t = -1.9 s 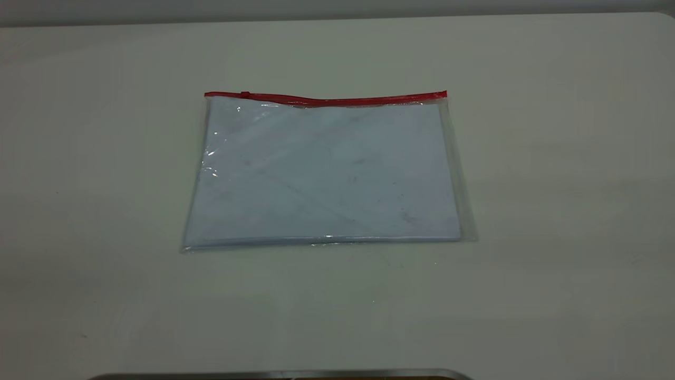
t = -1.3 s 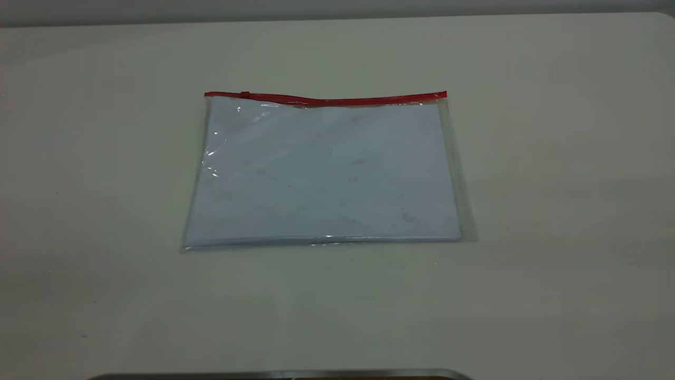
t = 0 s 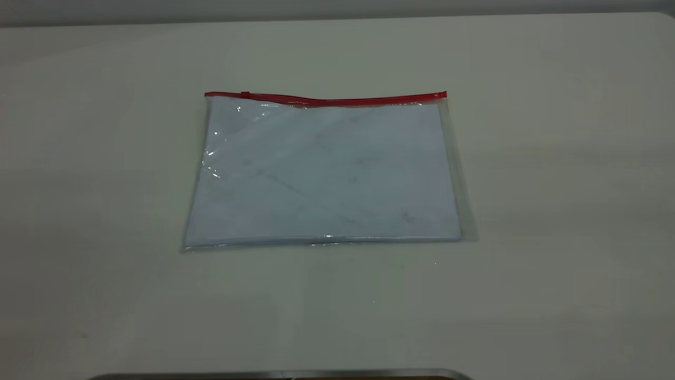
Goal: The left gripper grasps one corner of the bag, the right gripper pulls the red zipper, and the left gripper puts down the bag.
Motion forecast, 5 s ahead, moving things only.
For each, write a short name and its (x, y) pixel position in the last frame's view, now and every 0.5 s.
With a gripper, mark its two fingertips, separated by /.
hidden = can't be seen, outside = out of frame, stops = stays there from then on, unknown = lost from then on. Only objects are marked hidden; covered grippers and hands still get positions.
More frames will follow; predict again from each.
clear plastic bag with red zipper: (328, 170) (328, 170) (328, 170) (328, 170) (328, 170) (328, 168) (336, 156) (358, 155) (368, 157) (377, 160) (375, 160)
robot's left gripper: outside outside (53, 19)/(89, 11) (142, 67)/(175, 59) (203, 111)/(227, 98) (230, 121)/(241, 117) (260, 72)/(262, 75) (298, 68)/(299, 75) (301, 67)/(302, 69) (314, 63)/(314, 66) (314, 58)/(314, 61)
robot's right gripper: outside outside outside outside outside outside outside (323, 12)/(341, 14) (301, 46)/(320, 44) (315, 58)/(334, 52) (321, 57)/(336, 52)

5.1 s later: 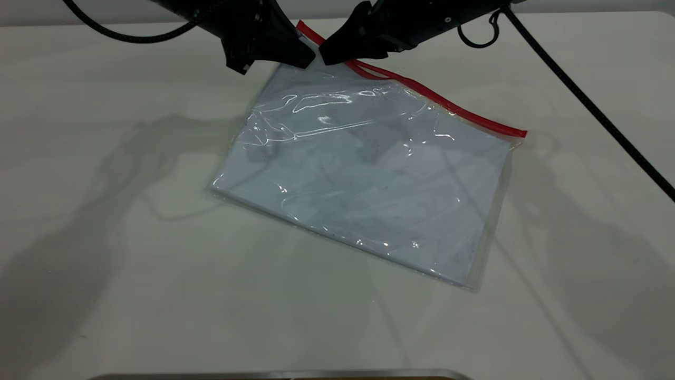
clear plastic bag with red zipper: (374, 159) (374, 159) (373, 160) (370, 158) (360, 146) (351, 134) (344, 126) (336, 126) (348, 152) (354, 162) (355, 165)
robot's left gripper: (314, 58)/(314, 61) (313, 58)/(313, 61) (315, 56)/(315, 58) (309, 47)/(310, 49) (301, 21)/(301, 24) outside/(288, 0) outside outside/(283, 1) (278, 59)/(280, 59) (277, 44)/(288, 34) outside
robot's right gripper: (322, 54)/(336, 50) (324, 53)/(336, 50) (331, 51)/(333, 50) (333, 49)/(334, 48) (356, 43)/(357, 42) (436, 81)/(437, 81) (497, 122)/(498, 121) (486, 83)/(494, 80) outside outside outside

